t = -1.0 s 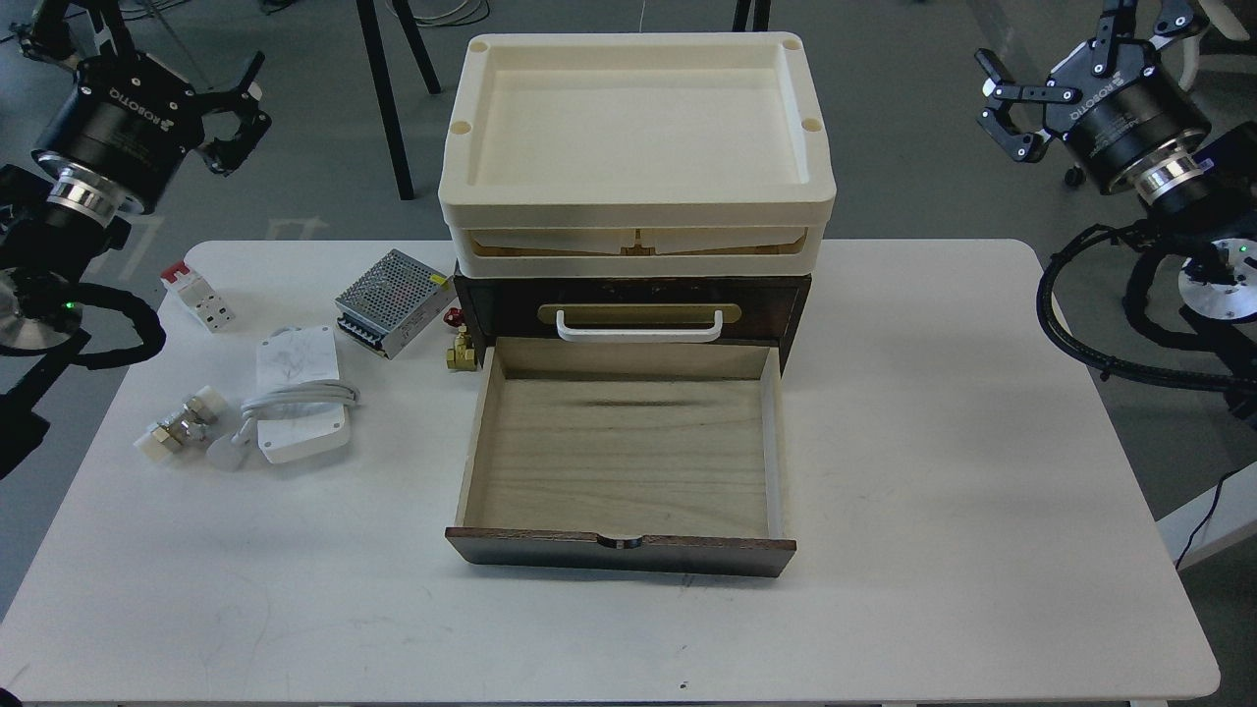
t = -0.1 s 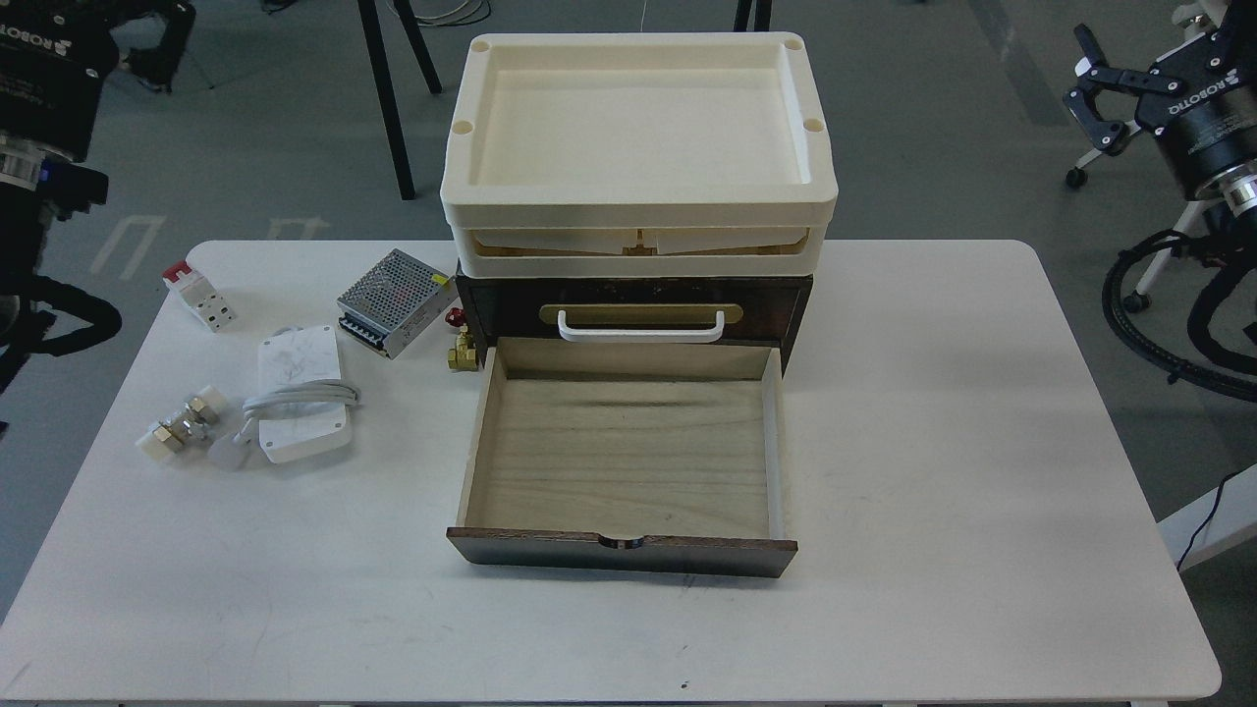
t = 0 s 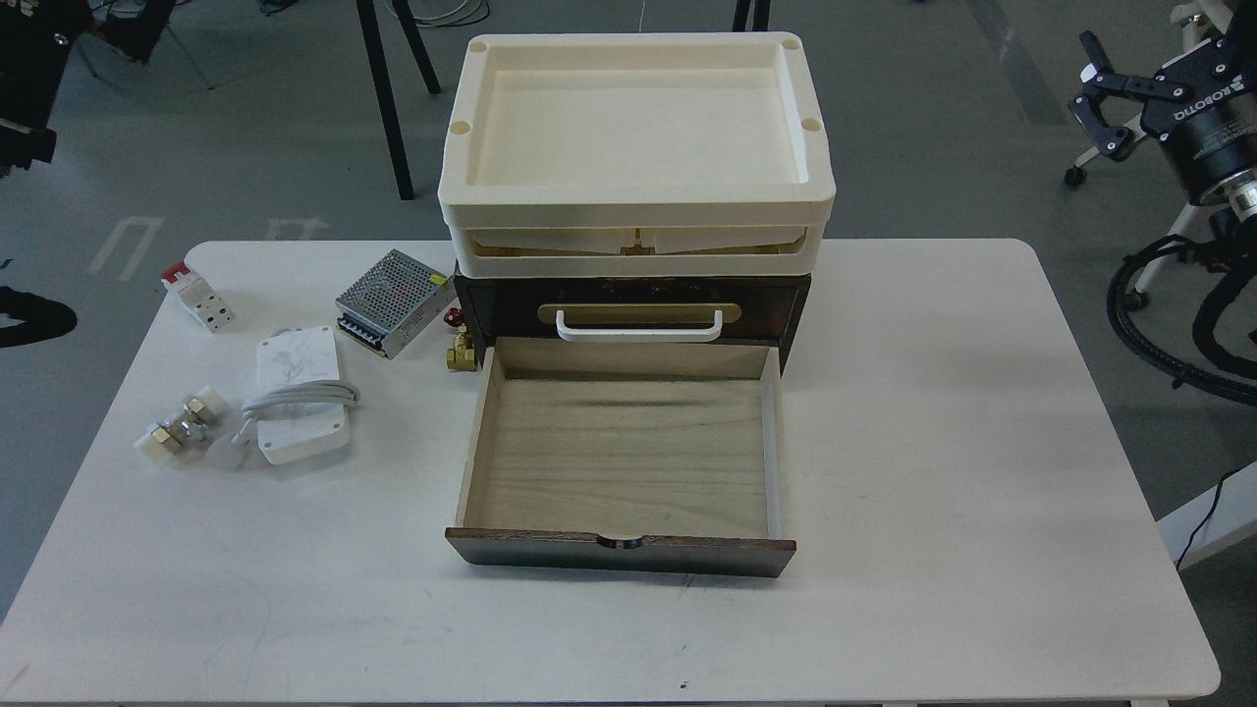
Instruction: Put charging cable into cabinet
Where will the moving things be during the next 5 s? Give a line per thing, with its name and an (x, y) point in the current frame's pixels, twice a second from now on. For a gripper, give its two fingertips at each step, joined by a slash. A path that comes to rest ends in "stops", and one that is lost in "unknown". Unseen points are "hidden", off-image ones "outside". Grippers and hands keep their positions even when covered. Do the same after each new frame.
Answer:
white charger with coiled cable: (299, 397) (299, 397) (299, 397) (299, 397) (299, 397) (299, 397) (310, 393) (349, 396) (515, 434) (553, 414) (550, 439)
robot's left gripper: outside (329, 311)/(281, 305) (316, 394)/(258, 349) (321, 402)/(265, 358) (314, 411)/(271, 373) (317, 411)/(300, 392) (326, 376)/(326, 376) (332, 365)/(332, 365) (515, 394)/(515, 394) (549, 367)/(549, 367) (547, 402)/(545, 400)
robot's right gripper: outside/(1097, 36) outside/(1093, 66) (1213, 10)/(1092, 85) (1210, 23)/(1092, 98) (1208, 28)/(1090, 102) (1210, 38)/(1093, 110) (1216, 41)/(1098, 112) (1229, 41)/(1109, 111) (1246, 47)/(1125, 116) (1249, 47)/(1128, 115) (1251, 58)/(1131, 125)

